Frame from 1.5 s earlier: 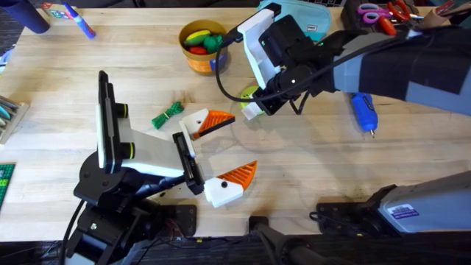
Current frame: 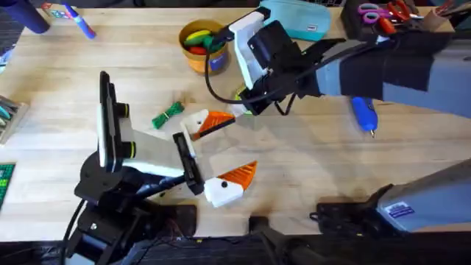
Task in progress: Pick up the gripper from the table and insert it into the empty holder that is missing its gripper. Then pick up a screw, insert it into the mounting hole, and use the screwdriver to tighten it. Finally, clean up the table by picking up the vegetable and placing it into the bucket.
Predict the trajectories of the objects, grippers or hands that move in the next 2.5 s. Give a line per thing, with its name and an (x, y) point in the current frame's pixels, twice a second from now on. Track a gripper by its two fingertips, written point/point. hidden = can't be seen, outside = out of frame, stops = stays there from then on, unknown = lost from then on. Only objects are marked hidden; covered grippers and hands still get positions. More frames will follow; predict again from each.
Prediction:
light green toy vegetable: (247, 100) (253, 96) (257, 95) stops
right gripper: (240, 110)/(261, 85) (247, 107)/(265, 85) (250, 105)/(267, 85) stops

